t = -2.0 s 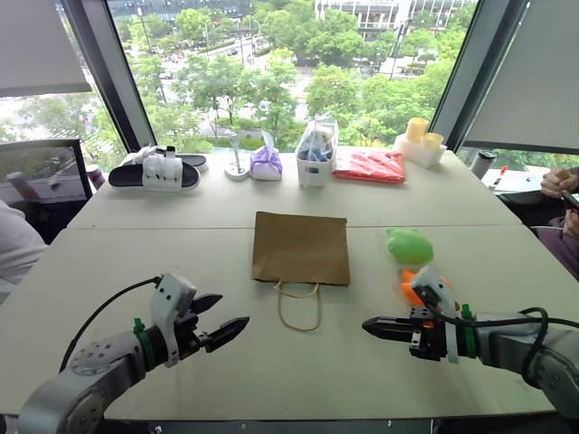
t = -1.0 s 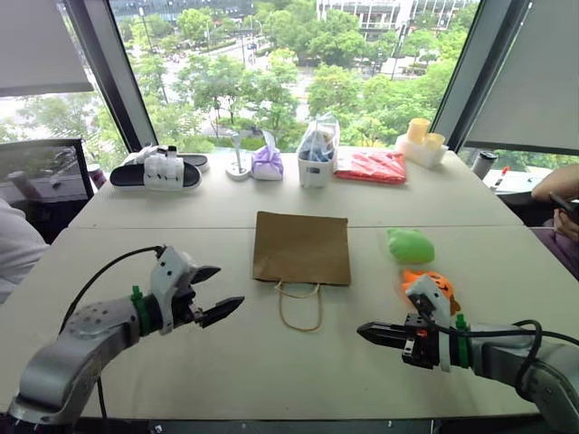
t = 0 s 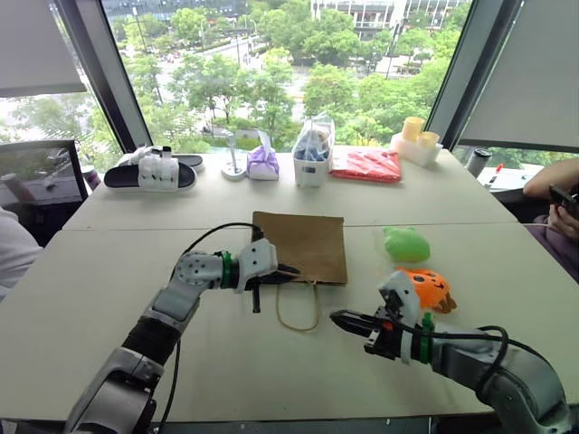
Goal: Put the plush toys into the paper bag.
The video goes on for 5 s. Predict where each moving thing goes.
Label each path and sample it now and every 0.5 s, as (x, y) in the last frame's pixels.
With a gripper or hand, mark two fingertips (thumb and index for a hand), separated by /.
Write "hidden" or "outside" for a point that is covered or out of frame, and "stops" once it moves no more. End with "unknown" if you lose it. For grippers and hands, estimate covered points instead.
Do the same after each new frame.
brown paper bag: (299, 249) (294, 248) (293, 250) (286, 241) (290, 242) (294, 242) stops
orange plush toy: (428, 289) (413, 283) (413, 283) (413, 283) (414, 283) (416, 284) (416, 284) (398, 275) (359, 259) (326, 256) (294, 253)
green plush toy: (409, 246) (394, 241) stops
left gripper: (300, 271)/(299, 275) (305, 224)/(305, 227) (303, 206)/(303, 210) (308, 184)/(308, 187) (308, 186)/(308, 189) (308, 187)/(308, 191) (308, 184)/(308, 188) (307, 178)/(307, 181) (304, 173)/(304, 177) (303, 169)/(303, 172) (301, 164)/(302, 167)
right gripper: (329, 316)/(331, 314) (305, 278)/(308, 275) (293, 265)/(297, 262) (293, 265)/(297, 262) (314, 260)/(327, 251) (341, 253)/(366, 238) (386, 272)/(419, 256) (388, 279)/(407, 267) (354, 268)/(370, 255) (319, 267)/(335, 251) (283, 266)/(299, 248)
hand on the right: (574, 203)/(552, 205) (565, 201)/(535, 197) (565, 201)/(534, 197) (563, 200)/(531, 196) (566, 202)/(534, 198) (569, 205)/(538, 200) stops

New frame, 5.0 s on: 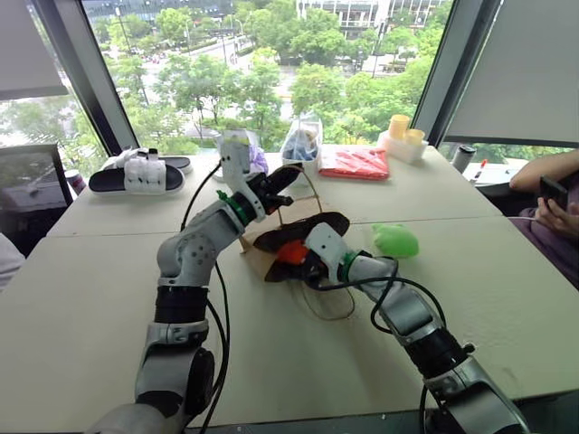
brown paper bag: (294, 239) (295, 239) (295, 238) (294, 237) (293, 237) (292, 238) (295, 237) (297, 236) (298, 237) (338, 246) (333, 253)
orange plush toy: (294, 253) (286, 248) (283, 244) (283, 243) (283, 243) (286, 246) (287, 246) (287, 246) (288, 246) hidden hidden
green plush toy: (394, 241) (393, 241) (389, 241) (373, 237) (334, 234) (301, 233) (312, 236) (316, 233) (316, 234) hidden hidden
left gripper: (301, 164)/(302, 167) (299, 164)/(300, 168) (300, 165)/(301, 168) (298, 162)/(299, 165) (304, 156)/(306, 160) (307, 149)/(308, 153) (295, 146)/(297, 150) (291, 146)/(293, 150) (296, 149)/(298, 153) (304, 157)/(305, 160) (316, 170)/(317, 174)
right gripper: (283, 266)/(299, 248) (326, 251)/(350, 225) (377, 242)/(393, 228) (372, 238)/(380, 230) (334, 235)/(340, 229) (301, 234)/(308, 230) (297, 232)/(317, 226) (374, 269)/(404, 269) (357, 282)/(365, 282) (388, 209)/(393, 207) (384, 201)/(388, 199)

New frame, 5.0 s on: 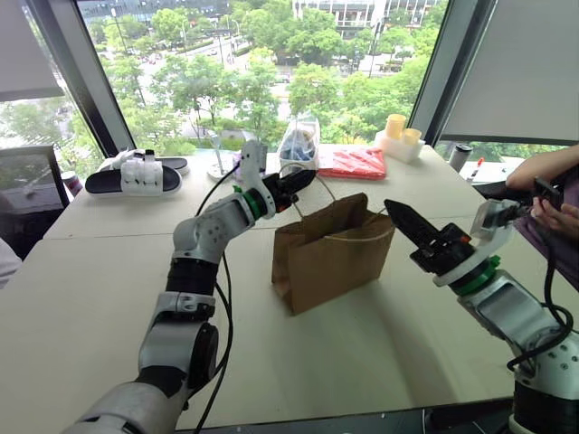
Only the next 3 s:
brown paper bag: (333, 253) (333, 253) (333, 253) (334, 254) (339, 252) (345, 252) (342, 258)
left gripper: (316, 170)/(317, 174) (286, 182)/(289, 185) (275, 215)/(284, 225) (287, 239)/(301, 256) (306, 237)/(316, 249) (315, 236)/(317, 239) (313, 238)/(314, 241)
right gripper: (384, 201)/(388, 199) (387, 228)/(392, 225) (342, 257)/(346, 255) (316, 266)/(319, 264) (310, 287)/(314, 284) (311, 323)/(314, 320) (318, 336)/(321, 333)

